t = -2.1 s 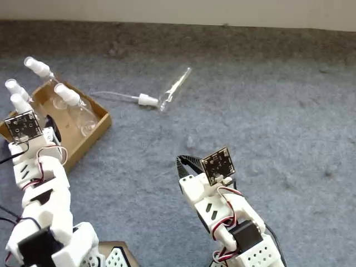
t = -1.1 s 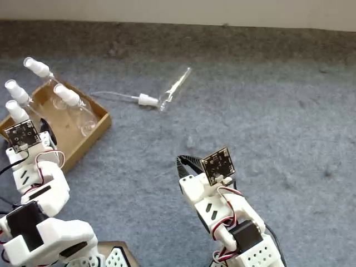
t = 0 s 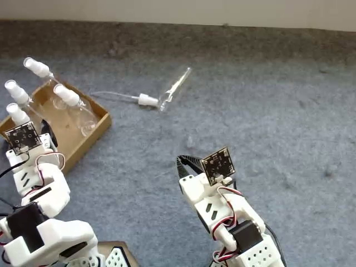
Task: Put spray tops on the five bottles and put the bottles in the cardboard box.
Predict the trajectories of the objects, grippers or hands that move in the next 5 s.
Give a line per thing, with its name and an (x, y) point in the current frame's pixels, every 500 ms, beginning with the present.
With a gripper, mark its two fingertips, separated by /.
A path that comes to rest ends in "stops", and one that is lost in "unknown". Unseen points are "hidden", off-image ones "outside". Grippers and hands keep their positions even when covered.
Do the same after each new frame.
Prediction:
clear bottle with white spray top: (28, 126) (38, 127) (32, 126) stops
left gripper: (23, 125)/(43, 120) (31, 133)/(56, 127) (29, 134)/(54, 129) (31, 139)/(57, 133) (31, 146)/(60, 140) (53, 147)/(86, 147) (77, 146)/(113, 152) (84, 142)/(121, 149) (106, 123)/(138, 130) (123, 107)/(151, 114) (125, 101)/(147, 106)
right gripper: (177, 157)/(181, 156) (177, 157)/(181, 156) (177, 157)/(181, 156) (177, 157)/(181, 156) (177, 157)/(181, 156) (206, 142)/(209, 141) (232, 132)/(236, 132) (240, 131)/(244, 131) stops

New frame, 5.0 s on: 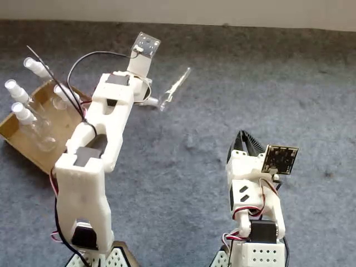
white spray top with tube: (131, 98) (131, 98) hidden (131, 112) (131, 112) (131, 112) (131, 112) (131, 112) (132, 111) (135, 109) (136, 110)
left gripper: (125, 101)/(147, 106) (131, 102)/(150, 106) (139, 106)/(157, 111) (151, 102)/(169, 108) (164, 89)/(182, 96) (155, 88)/(174, 94) (137, 91)/(154, 96) (124, 101)/(137, 104) (126, 111)/(136, 114) (132, 118)/(139, 121) (139, 105)/(145, 107)

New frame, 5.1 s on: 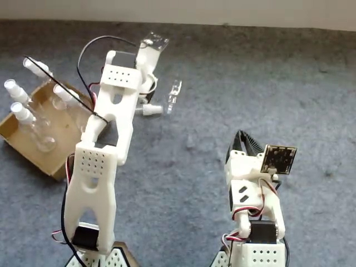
white spray top with tube: (136, 110) (141, 112) (151, 116) (164, 128) (175, 144) (174, 140) stops
clear plastic bottle: (174, 89) (175, 89) (181, 91) (182, 91) hidden hidden (181, 90) (181, 90) (181, 90) (180, 88) (178, 83)
left gripper: (140, 102)/(146, 104) (143, 110)/(148, 111) (154, 114)/(159, 116) (168, 125)/(173, 126) (182, 130)/(190, 132) (180, 99)/(195, 105) (172, 87)/(196, 92) (170, 90)/(193, 95) (169, 96)/(191, 102) (169, 94)/(189, 100) (167, 90)/(187, 97)

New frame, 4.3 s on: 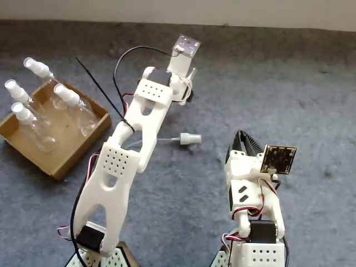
clear plastic bottle: (180, 90) (179, 85) (177, 81) (172, 92) (160, 126) (151, 154) (146, 164) (146, 165) (149, 147) (149, 152) (149, 152)
left gripper: (170, 95)/(189, 102) (168, 91)/(188, 98) (166, 88)/(186, 95) (162, 96)/(179, 106) (155, 123)/(163, 140) (145, 145)/(147, 166) (136, 154)/(137, 175) (135, 155)/(135, 179) (137, 135)/(145, 151) (135, 130)/(151, 140) (131, 142)/(152, 141)

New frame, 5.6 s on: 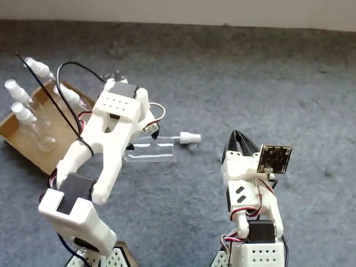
clear plastic bottle: (149, 152) (150, 158) (150, 158) (143, 165) (133, 172) (130, 175) (135, 175) (135, 174) (132, 172) (139, 152) (136, 144)
left gripper: (132, 150)/(155, 140) (132, 165)/(171, 130) (132, 166)/(171, 131) (135, 170)/(158, 157) (124, 170)/(151, 176) (117, 171)/(151, 179) (121, 168)/(158, 176) (123, 167)/(152, 175) (122, 166)/(149, 174) (132, 142)/(160, 148) (128, 136)/(158, 141)

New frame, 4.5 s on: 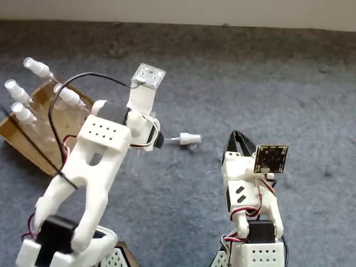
white spray top with tube: (174, 140) (174, 140) (174, 140) (174, 140) (174, 140) (174, 140) (174, 140) (174, 140) (173, 138) (176, 123) (176, 125)
clear plastic bottle: (139, 152) (136, 144) (133, 136) (130, 129) (127, 131) (114, 128) (111, 127) stops
left gripper: (132, 142)/(160, 148) (128, 136)/(158, 141) (124, 130)/(157, 133) (120, 123)/(156, 126) (118, 125)/(156, 126) (103, 121)/(141, 118) (99, 120)/(137, 114) stops
right gripper: (234, 131)/(236, 131) (233, 134)/(236, 134) (232, 137)/(235, 137) (231, 140)/(235, 140) (221, 152)/(225, 152) (208, 144)/(212, 144) (200, 139)/(204, 140) (195, 132)/(200, 133) (189, 129)/(196, 130) (183, 129)/(190, 131) (184, 123)/(192, 125)

